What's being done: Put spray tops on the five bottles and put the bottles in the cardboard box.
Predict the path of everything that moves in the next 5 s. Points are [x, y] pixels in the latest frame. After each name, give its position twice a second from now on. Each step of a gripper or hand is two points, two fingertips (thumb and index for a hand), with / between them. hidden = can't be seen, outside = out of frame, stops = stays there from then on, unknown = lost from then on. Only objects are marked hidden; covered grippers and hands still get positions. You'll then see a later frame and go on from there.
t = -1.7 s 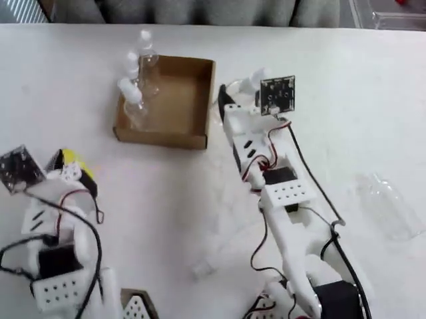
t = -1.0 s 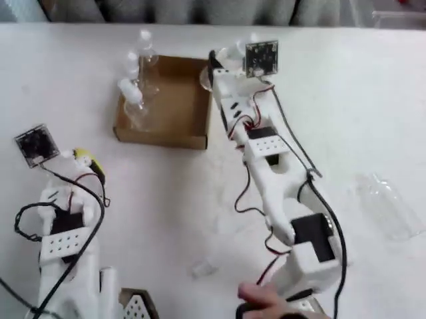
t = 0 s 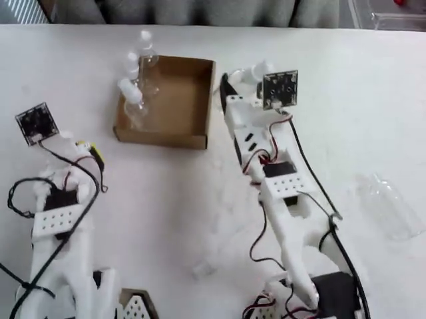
cardboard box: [166, 102] [166, 102] [166, 102] [167, 102] [167, 102] [167, 102] [168, 102] [170, 101] [173, 101] [176, 102] [178, 102]
clear spray bottle: [242, 84] [243, 101] [245, 118] stops
clear spray bottle: [148, 66] [148, 66] [148, 66] [148, 67] [148, 67] [148, 67] [148, 67] [149, 67] [152, 67] [156, 68] [156, 69]
clear spray bottle: [136, 85] [136, 85] [136, 85] [136, 86] [136, 86] [136, 86] [137, 87] [138, 87] [141, 87] [144, 88] [145, 89]
clear spray bottle: [134, 107] [134, 107] [134, 107] [141, 108] [147, 108] [150, 108] [151, 108] [152, 108] [155, 109] [159, 110] [159, 110]
left gripper: [76, 144]/[84, 142] [84, 129]/[98, 126] [93, 114]/[112, 111] [103, 118]/[122, 115] [112, 121]/[131, 119] [118, 124]/[137, 121] [120, 124]/[137, 121] [124, 124]/[136, 122] [129, 124]/[137, 123] [133, 125]/[139, 124] [135, 126]/[141, 124]
right gripper: [225, 74]/[260, 82] [229, 90]/[262, 97] [233, 106]/[264, 112] stops

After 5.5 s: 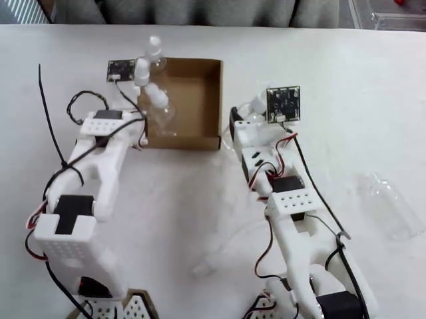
clear spray bottle: [246, 119] [247, 119] [246, 121] [246, 121] [246, 121] [246, 121] [246, 121] [246, 113] [244, 92] [239, 70] [235, 41]
clear spray bottle: [161, 111] [164, 112] [164, 112] [171, 112] [172, 112] stops
left gripper: [136, 126]/[142, 125] [140, 126]/[146, 125] [140, 126]/[147, 125] [142, 126]/[158, 126] [142, 126]/[160, 126] [138, 123]/[158, 124] [134, 121]/[157, 121] [129, 129]/[155, 131] [124, 151]/[152, 154] [120, 161]/[150, 162] [115, 152]/[143, 144]
right gripper: [234, 107]/[265, 113] [235, 108]/[266, 113] [234, 112]/[264, 116] [234, 110]/[264, 116] [234, 110]/[264, 116] [234, 110]/[264, 116] [234, 110]/[264, 116] [234, 101]/[265, 107] [232, 79]/[266, 86] [227, 56]/[259, 62] [221, 28]/[252, 36]
human hand with black strap: outside outside outside outside outside outside outside outside outside [279, 312]/[273, 299] [262, 286]/[252, 245]

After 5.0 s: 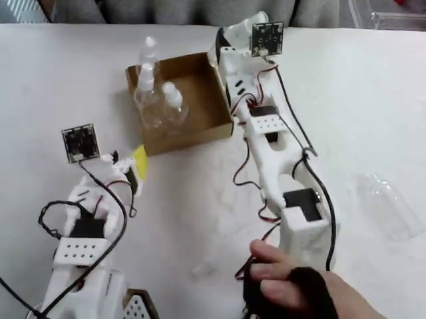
clear spray bottle: [235, 41] [213, 54] [212, 55] [208, 73] [205, 80] stops
right gripper: [221, 28]/[252, 36] [203, 41]/[235, 48] [199, 43]/[230, 49] [198, 60]/[227, 59] [195, 66]/[224, 61] [194, 68]/[223, 63] [192, 70]/[224, 63] [192, 73]/[235, 63] [193, 73]/[245, 60] stops
human hand with black strap: [262, 286]/[252, 245] [226, 292]/[210, 272] [214, 294]/[210, 278] [213, 294]/[212, 281] [212, 298]/[216, 288] [209, 292]/[217, 300] [208, 284]/[218, 306] [213, 274]/[218, 304] [216, 272]/[216, 299] [217, 273]/[216, 296] [216, 276]/[222, 306]

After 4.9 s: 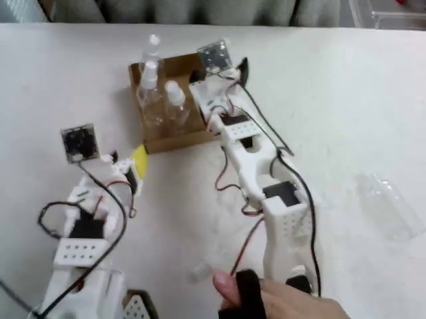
cardboard box: [181, 102] [181, 102] [181, 102] [181, 102] [181, 102] [181, 102] [181, 102] [181, 102] [181, 102] [184, 105] [187, 109]
clear spray bottle: [206, 80] [206, 82] [206, 84] [206, 84] [202, 93] [201, 95] [200, 95] [200, 95] [201, 95] [203, 98] [206, 103]
clear spray bottle: [151, 96] [151, 96] [151, 96] [151, 96] [151, 97] [150, 97] [150, 97] [150, 97] [151, 97] [153, 100] [155, 103]
clear spray bottle: [177, 109] [177, 109] [177, 109] [177, 109] [174, 110] [174, 110] [174, 110] [174, 110] [175, 111] [177, 114] [179, 119]
right gripper: [194, 70]/[246, 57] [195, 75]/[248, 56] [198, 72]/[250, 54] [198, 72]/[251, 54] [205, 78]/[260, 58] [215, 93]/[256, 78] [223, 105]/[248, 96] [220, 105]/[239, 98] [220, 109]/[233, 104] [223, 113]/[233, 110] [227, 118]/[236, 115]
human hand with black strap: [215, 274]/[221, 304] [219, 285]/[226, 314] [221, 286]/[227, 315] [236, 286]/[237, 316] outside outside outside outside outside outside outside

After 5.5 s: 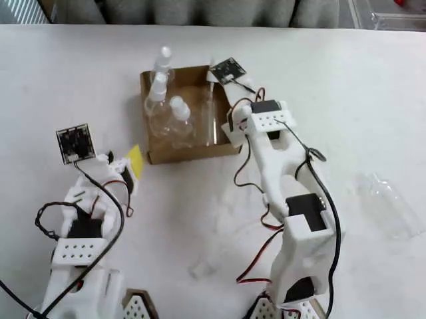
cardboard box: [190, 114] [194, 119] [198, 125] [205, 134] [209, 141] stops
clear spray bottle: [210, 108] [215, 114] [220, 120] [226, 131] [230, 138] stops
clear spray bottle: [162, 80] [166, 86] [171, 92] [179, 101] [183, 108] stops
clear spray bottle: [158, 107] [162, 113] [167, 118] [173, 128] [176, 134] stops
clear spray bottle: [182, 123] [186, 129] [191, 135] [198, 146] [200, 155] stops
right gripper: [232, 124]/[239, 120] [236, 127]/[243, 124] [239, 131]/[246, 129] [245, 140]/[252, 138] [250, 151]/[257, 148] [253, 153]/[261, 150] [254, 144]/[265, 139] [259, 150]/[273, 144] [259, 161]/[274, 154] [232, 146]/[250, 139] [225, 139]/[243, 133]

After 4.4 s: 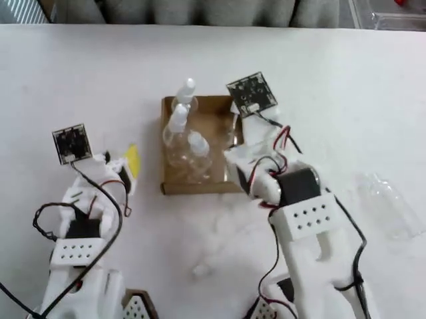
right gripper: [234, 148]/[252, 141] [225, 138]/[244, 132] [224, 141]/[243, 135] [224, 142]/[243, 136] [224, 144]/[242, 138] [223, 141]/[242, 135] [221, 139]/[240, 133] [225, 134]/[242, 130] [227, 134]/[244, 129] [232, 134]/[249, 130] [232, 131]/[250, 127]

